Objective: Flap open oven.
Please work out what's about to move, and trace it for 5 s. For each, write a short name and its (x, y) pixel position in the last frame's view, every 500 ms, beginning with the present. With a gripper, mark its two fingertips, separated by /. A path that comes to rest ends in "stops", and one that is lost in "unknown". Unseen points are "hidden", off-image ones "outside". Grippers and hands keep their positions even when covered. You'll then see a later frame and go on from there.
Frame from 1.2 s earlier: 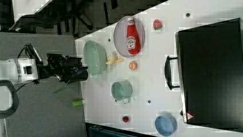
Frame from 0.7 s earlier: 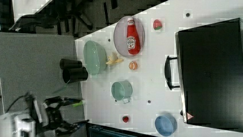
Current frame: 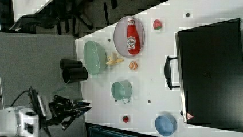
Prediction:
oven door with black handle: (178, 73) (178, 73) (178, 73) (178, 73) (178, 73) (178, 73) (175, 73) (170, 71) stops
black robot gripper: (90, 104)/(92, 107) (121, 92)/(122, 95) (153, 80)/(153, 82) (165, 77)/(165, 79) (171, 78)/(171, 79) (177, 78)/(177, 80) (172, 76)/(172, 78) (162, 73)/(162, 74) (162, 74)/(162, 76) (156, 76)/(156, 77) (119, 76)/(120, 78)

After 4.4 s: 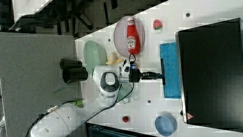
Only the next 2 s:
black robot gripper: (163, 76)/(163, 77) (127, 76)/(127, 78) (90, 76)/(91, 79) (79, 75)/(80, 78) (85, 74)/(86, 77)

